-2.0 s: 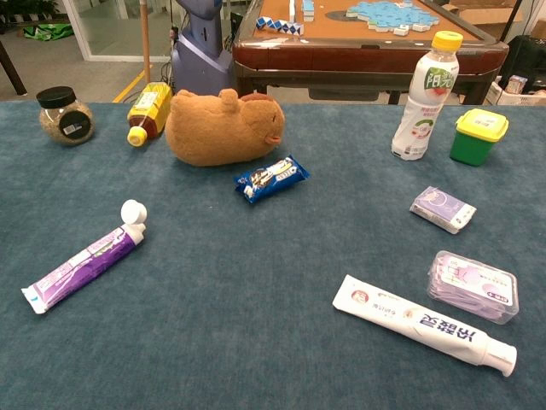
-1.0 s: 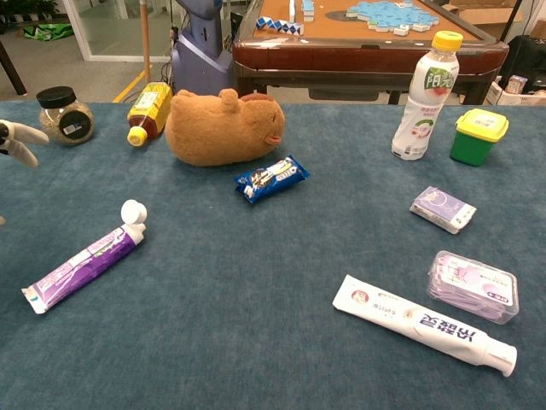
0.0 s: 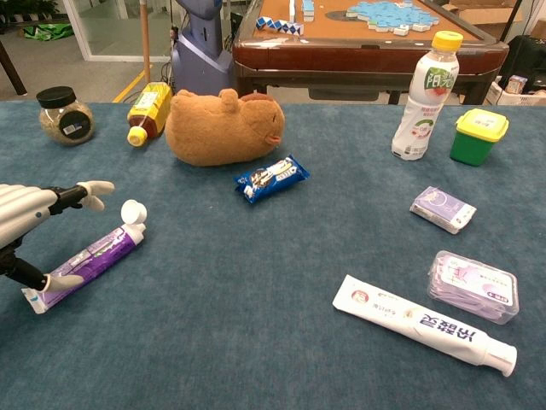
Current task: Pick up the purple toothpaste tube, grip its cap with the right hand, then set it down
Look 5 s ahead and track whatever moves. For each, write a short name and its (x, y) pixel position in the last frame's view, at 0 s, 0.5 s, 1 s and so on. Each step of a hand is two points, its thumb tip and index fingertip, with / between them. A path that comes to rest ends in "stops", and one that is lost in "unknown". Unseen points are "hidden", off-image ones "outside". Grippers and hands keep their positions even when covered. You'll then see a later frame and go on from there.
purple toothpaste tube: (88, 263) (91, 257) (87, 243) (87, 243) (89, 243) (88, 242) (83, 237) (99, 219) (139, 195) (161, 199) (163, 199)
left robot hand: (83, 280)/(113, 187) (80, 275)/(109, 189) (68, 250)/(102, 167) (75, 256)/(100, 213) (87, 256)/(98, 224) (92, 255)/(96, 231) (87, 248)/(91, 227) (105, 225)/(104, 206) (145, 202)/(143, 179) (167, 206)/(165, 182) (169, 206)/(168, 182)
right robot hand: outside outside outside outside outside outside outside outside (451, 138)/(379, 26) (361, 168)/(288, 70) (306, 209)/(238, 123)

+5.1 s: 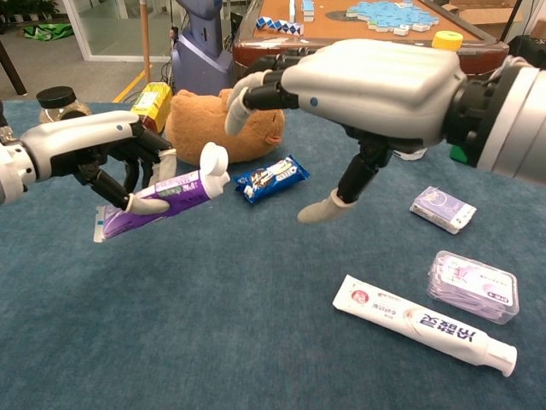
purple toothpaste tube: (162, 198) (164, 199) (161, 197) (152, 186) (147, 177) (150, 161) (155, 152) (159, 144) (161, 141) (159, 141) (152, 137)
left robot hand: (169, 206)/(167, 181) (171, 206)/(169, 182) (168, 204)/(166, 180) (154, 194)/(149, 169) (148, 183)/(144, 159) (148, 170)/(143, 145) (156, 160)/(149, 134) (157, 151)/(150, 126) (160, 149)/(151, 123) (159, 148)/(150, 122) (153, 143)/(144, 118)
right robot hand: (299, 218)/(231, 133) (270, 225)/(204, 145) (266, 232)/(206, 162) (282, 231)/(227, 162) (261, 231)/(221, 167) (224, 179)/(188, 81) (162, 120)/(158, 28) (119, 85)/(135, 18) (102, 71)/(124, 13) (92, 70)/(117, 10) (115, 54)/(139, 2)

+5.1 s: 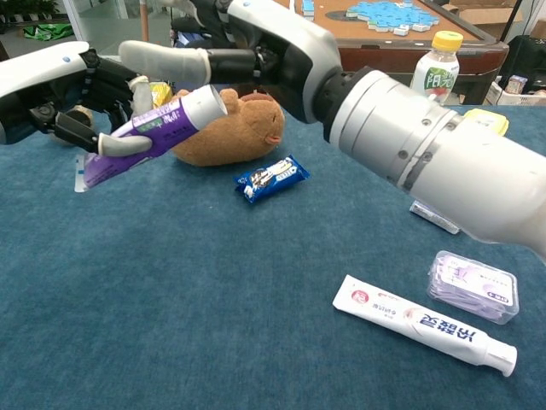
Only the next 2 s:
purple toothpaste tube: (151, 137) (139, 176) (131, 217) (130, 237) (131, 240)
left robot hand: (152, 143)/(143, 117) (141, 183)/(138, 158) (133, 222)/(142, 201) (119, 226)/(146, 200) (56, 182)/(92, 150)
right robot hand: (119, 51)/(143, 0) (215, 25)/(245, 0) (315, 40)/(328, 0) (402, 66)/(397, 0) outside

